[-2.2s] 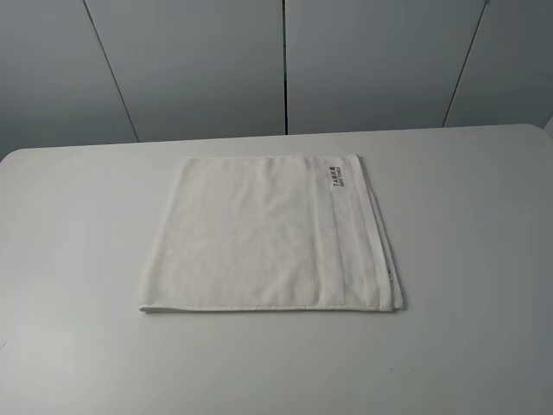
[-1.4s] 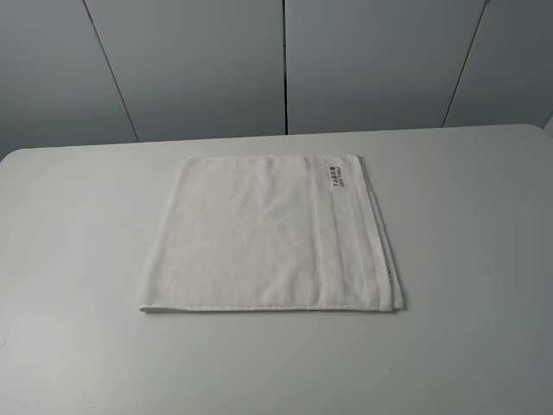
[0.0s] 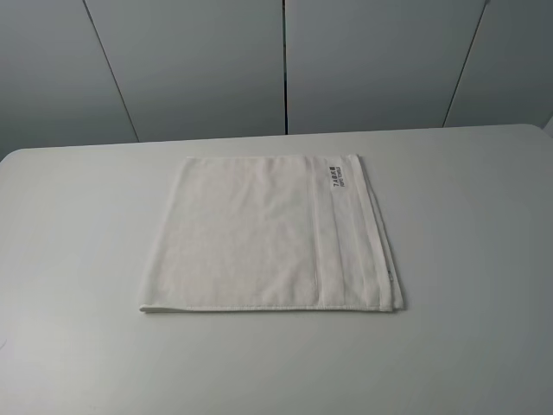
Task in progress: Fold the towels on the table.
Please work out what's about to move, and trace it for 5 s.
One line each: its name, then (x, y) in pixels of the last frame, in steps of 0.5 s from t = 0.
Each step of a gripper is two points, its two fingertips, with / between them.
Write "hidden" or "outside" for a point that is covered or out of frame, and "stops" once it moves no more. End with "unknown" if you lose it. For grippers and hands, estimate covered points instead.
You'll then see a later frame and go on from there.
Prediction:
left gripper: outside outside outside outside outside (129, 325)/(132, 263) (139, 326)/(144, 266) (147, 330)/(154, 271) (148, 335)/(158, 276) stops
right gripper: outside outside outside outside (497, 204)/(491, 185) (440, 247)/(431, 232) (419, 262)/(409, 250) (418, 265)/(408, 252) (417, 269)/(407, 255) (407, 298)/(399, 263) (398, 327)/(390, 272)

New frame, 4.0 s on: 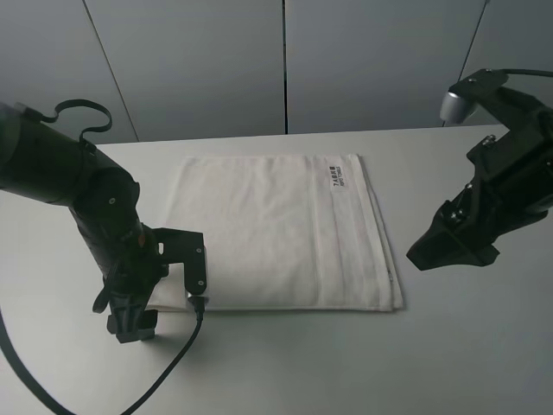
white towel: (271, 235) (271, 235) (271, 235) (272, 236) (273, 237) (273, 238) (272, 239) (274, 242) (270, 246) (269, 250) (270, 245)
left gripper: (148, 335)/(158, 276) (148, 335)/(158, 276) (148, 335)/(158, 276) (148, 335)/(158, 276) (148, 335)/(158, 276) (149, 331)/(158, 278) (154, 309)/(157, 290) (155, 302)/(156, 296) (135, 295)/(137, 288) (129, 280)/(130, 274) (136, 250)/(137, 243)
right gripper: (417, 267)/(408, 254) (408, 296)/(399, 263) (399, 325)/(391, 271) (392, 323)/(386, 279) (385, 310)/(382, 287) (380, 300)/(379, 294) (378, 303)/(377, 297) (378, 311)/(377, 304) (381, 303)/(380, 295) (387, 295)/(387, 286) (382, 270)/(383, 262)

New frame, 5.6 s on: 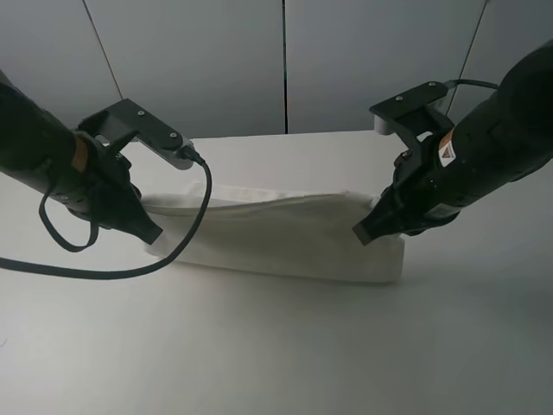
white towel: (276, 233) (278, 225) (277, 222) (277, 228) (276, 233) stops
left gripper: (143, 209)/(143, 203) (155, 194)/(154, 188) (162, 187)/(161, 182) (169, 198)/(156, 196) (176, 210)/(152, 210) (172, 208)/(133, 203) (173, 213)/(126, 203) (160, 216)/(114, 204) (161, 219)/(117, 208) (168, 224)/(126, 215) (174, 228)/(132, 220)
right gripper: (373, 210)/(375, 203) (367, 197)/(370, 190) (367, 192)/(370, 186) (361, 204)/(375, 194) (355, 216)/(380, 202) (354, 210)/(406, 200) (356, 213)/(424, 204) (357, 229)/(424, 219) (356, 235)/(421, 225) (354, 239)/(419, 230) (357, 238)/(421, 231)

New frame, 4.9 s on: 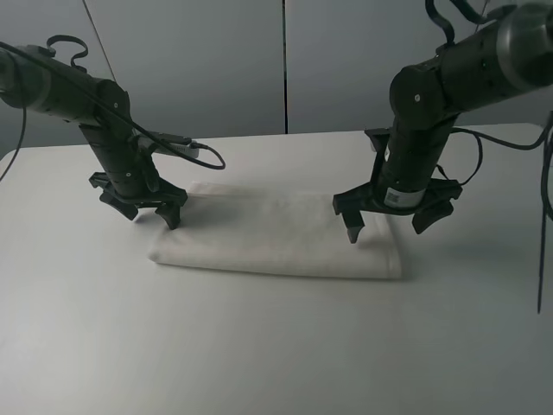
white towel: (276, 233) (276, 233) (276, 233) (276, 233) (276, 233) (268, 231) (247, 231) (233, 229) (226, 228) (221, 227) (216, 227)
left gripper: (174, 228)/(132, 220) (174, 228)/(132, 220) (174, 228)/(132, 220) (174, 228)/(132, 220) (174, 228)/(132, 220) (173, 228)/(132, 219) (173, 228)/(131, 219) (173, 228)/(131, 219) (173, 228)/(131, 219) (172, 228)/(131, 219) (166, 219)/(124, 208)
right gripper: (353, 242)/(417, 233) (355, 238)/(418, 236) (353, 242)/(408, 244) (359, 241)/(389, 241) (361, 237)/(372, 233) (345, 222)/(356, 218) (295, 203)/(307, 199) (258, 192)/(272, 190) (226, 187)/(240, 186) (208, 186)/(222, 185) (196, 182)/(213, 183)

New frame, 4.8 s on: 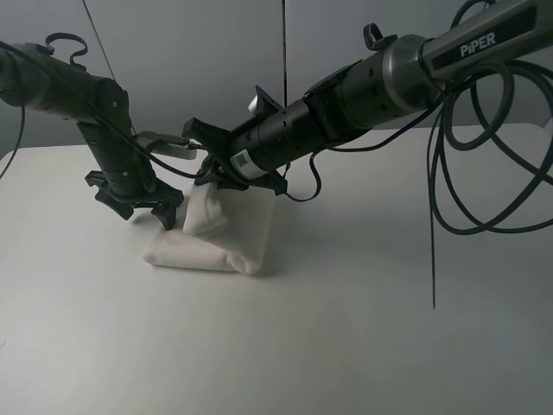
left gripper: (168, 230)/(127, 220) (162, 196)/(119, 183) (158, 178)/(114, 164) (143, 163)/(99, 145) (91, 86)/(31, 62) outside outside outside outside outside outside
right gripper: (197, 184)/(213, 184) (194, 179)/(215, 181) (172, 160)/(228, 185) (187, 155)/(247, 159) (258, 112)/(325, 92) (361, 145)/(376, 124) outside outside outside outside outside

